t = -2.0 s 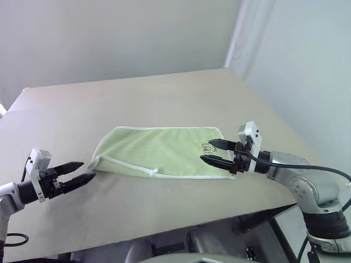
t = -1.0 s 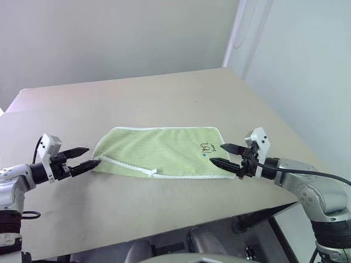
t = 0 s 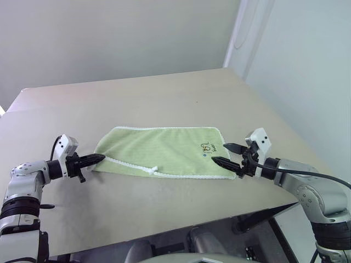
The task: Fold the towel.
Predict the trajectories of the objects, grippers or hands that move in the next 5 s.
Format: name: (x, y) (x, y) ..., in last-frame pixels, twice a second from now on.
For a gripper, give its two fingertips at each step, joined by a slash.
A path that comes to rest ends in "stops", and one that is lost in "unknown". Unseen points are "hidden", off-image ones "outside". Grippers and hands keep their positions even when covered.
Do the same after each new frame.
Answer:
light green towel: (163, 152) (165, 153) (165, 153) (163, 141) (161, 113) (157, 114) (156, 131) (159, 161) (155, 167) (157, 161) (161, 155)
left gripper: (105, 156)/(105, 157) (111, 149)/(112, 151) (111, 149)/(111, 150) (106, 132)/(107, 133) (99, 88)/(100, 89) (96, 92)/(98, 93) (87, 121)/(87, 123) (81, 165)/(82, 167) (83, 157)/(83, 158) (96, 134)/(97, 135) (106, 134)/(107, 135)
right gripper: (223, 145)/(211, 158) (230, 159)/(220, 173) (230, 169)/(223, 179) (230, 152)/(229, 154) (233, 99)/(231, 100) (232, 103)/(231, 104) (240, 129)/(237, 131) (243, 179)/(239, 183) (243, 186)/(240, 190) (233, 159)/(231, 161) (230, 143)/(228, 145)

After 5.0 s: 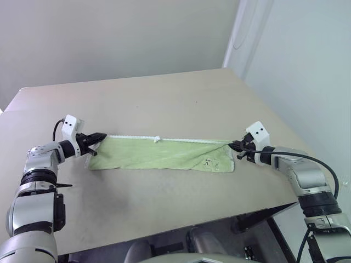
light green towel: (161, 155) (161, 155) (161, 155) (157, 155) (157, 155) (160, 155) (171, 156) (172, 156) (172, 156) (171, 157) (170, 157)
left gripper: (106, 134)/(107, 135) (98, 131)/(113, 138) (104, 121)/(116, 130) (131, 137)/(139, 151) (133, 137)/(140, 152) (131, 137)/(139, 152) (129, 137)/(137, 152) (130, 136)/(138, 150) (131, 135)/(139, 149) (130, 136)/(138, 151) (128, 138)/(137, 152)
right gripper: (230, 143)/(228, 145) (231, 139)/(218, 149) (225, 136)/(223, 134) (219, 175)/(216, 162) (223, 172)/(218, 156) (222, 166)/(219, 158) (229, 165)/(226, 162) (214, 163)/(211, 161) (198, 162)/(196, 160) (186, 165)/(183, 165) (185, 153)/(178, 157)

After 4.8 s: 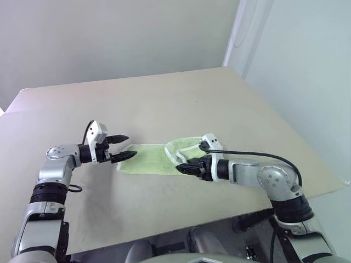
light green towel: (170, 157) (169, 158) (167, 158) (167, 158) (167, 158) (170, 158) (167, 158) (148, 157) (154, 155) (167, 157) (170, 158)
left gripper: (129, 138)/(138, 152) (127, 138)/(135, 152) (117, 144)/(127, 154) (116, 153)/(119, 153) (124, 155)/(127, 155) (135, 156)/(138, 156) (132, 156)/(133, 157) (110, 155)/(111, 155) (133, 145)/(134, 145) (167, 154)/(168, 155) (181, 155)/(182, 156)
right gripper: (179, 165)/(175, 167) (195, 134)/(182, 143) (186, 148)/(173, 162) (186, 133)/(172, 143) (190, 136)/(175, 144) (191, 136)/(176, 144) (190, 137)/(176, 144) (190, 142)/(176, 152) (194, 148)/(182, 161) (206, 149)/(192, 160) (211, 151)/(196, 160)

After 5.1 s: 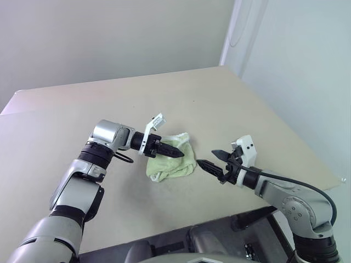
light green towel: (171, 158) (169, 158) (170, 158) (171, 159) (172, 159) (171, 158) (172, 158) (171, 158) (171, 157) (172, 142) (216, 113)
left gripper: (183, 155)/(184, 156) (175, 138)/(179, 138) (169, 141)/(174, 153) (166, 147)/(171, 167) (166, 149)/(170, 169) (143, 139)/(148, 160) (133, 147)/(140, 168) (131, 148)/(138, 169) (131, 148)/(138, 169) (132, 144)/(139, 165) (137, 142)/(145, 162)
right gripper: (211, 151)/(196, 161) (211, 147)/(196, 157) (191, 145)/(177, 157) (180, 147)/(167, 161) (182, 148)/(169, 162) (183, 142)/(173, 160) (180, 154)/(175, 176) (177, 158)/(174, 181) (178, 161)/(176, 172) (183, 143)/(181, 146) (224, 113)/(222, 115)

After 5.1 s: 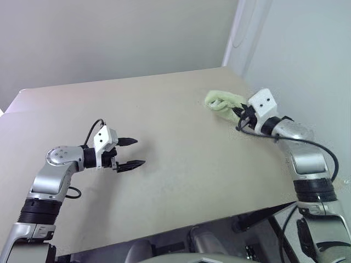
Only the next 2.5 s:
light green towel: (227, 107) (219, 140) (218, 142) (218, 142) stops
left gripper: (138, 141)/(146, 162) (140, 143)/(148, 163) (141, 144)/(148, 164) (138, 134)/(146, 150) (140, 138)/(148, 155) (138, 140)/(146, 158)
right gripper: (234, 107)/(232, 109) (224, 147)/(222, 150) (227, 138)/(212, 156) (225, 121)/(208, 128) (218, 130)/(203, 138) (217, 122)/(203, 133)

